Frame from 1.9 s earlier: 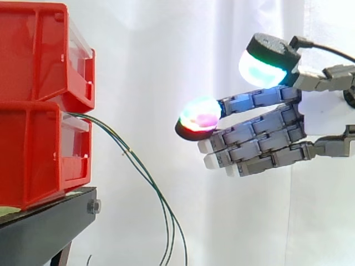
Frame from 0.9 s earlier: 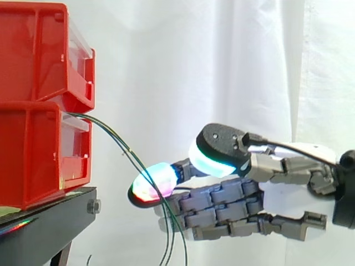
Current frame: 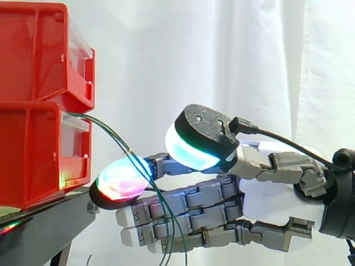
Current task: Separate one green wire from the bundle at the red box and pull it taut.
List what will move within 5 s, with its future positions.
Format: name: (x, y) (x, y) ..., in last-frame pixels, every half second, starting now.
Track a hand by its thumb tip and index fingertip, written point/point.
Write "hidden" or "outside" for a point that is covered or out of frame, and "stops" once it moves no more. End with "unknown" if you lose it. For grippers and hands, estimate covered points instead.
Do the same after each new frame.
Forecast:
green wire: (163, 206) (177, 206) (196, 198) (202, 186) (208, 174) (212, 167) (208, 165) (203, 164) (205, 159) (212, 152) (218, 145)
green wire: (160, 196) (174, 197) (191, 190) (196, 177) (201, 164) (203, 156) (201, 156) (197, 157) (198, 154) (203, 149) (207, 143)
green wire: (159, 192) (172, 192) (190, 187) (197, 176) (204, 164) (207, 157) (204, 157) (199, 158) (202, 154) (208, 146) (214, 139)
five-fingered robot hand: (175, 147)/(111, 180) (172, 145)/(118, 182) (171, 146)/(136, 182) (163, 132)/(134, 166) (154, 119)/(131, 150) (153, 111)/(134, 143) (155, 113)/(141, 144) (157, 120)/(146, 147) (160, 118)/(150, 143) (164, 109)/(153, 135) (168, 101)/(157, 127)

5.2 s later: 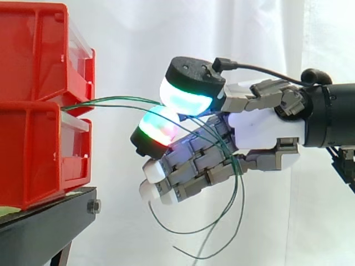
green wire: (221, 142) (219, 136) (218, 131) (216, 125) (214, 121) (211, 120) (214, 121) (213, 124) (213, 126) (214, 130) (214, 144)
green wire: (209, 141) (209, 136) (210, 131) (210, 126) (203, 130) (200, 133) (200, 135) (197, 139) (196, 144) (196, 149) (194, 162)
green wire: (217, 136) (216, 131) (215, 126) (215, 120) (214, 119) (216, 118) (216, 121) (199, 135) (159, 170) (158, 179) (160, 181)
five-fingered robot hand: (170, 98)/(158, 124) (169, 93)/(159, 118) (168, 87)/(160, 113) (167, 81)/(161, 108) (171, 86)/(159, 103) (169, 81)/(160, 103) (169, 79)/(162, 103) (173, 85)/(162, 104) (170, 77)/(162, 104) (170, 83)/(164, 109) (179, 108)/(174, 133)

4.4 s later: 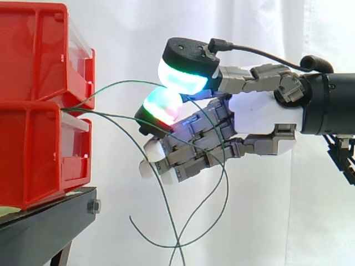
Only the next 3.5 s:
green wire: (214, 127) (214, 142) (214, 156) (214, 167) (214, 168) stops
green wire: (196, 146) (194, 159) (193, 172) (192, 182) stops
green wire: (158, 178) (159, 180) (160, 182) (161, 184) (160, 184) (159, 185) stops
five-fingered robot hand: (168, 78)/(162, 104) (177, 103)/(172, 128) (187, 128)/(181, 153) (195, 149)/(189, 173) (196, 150)/(190, 175) stops

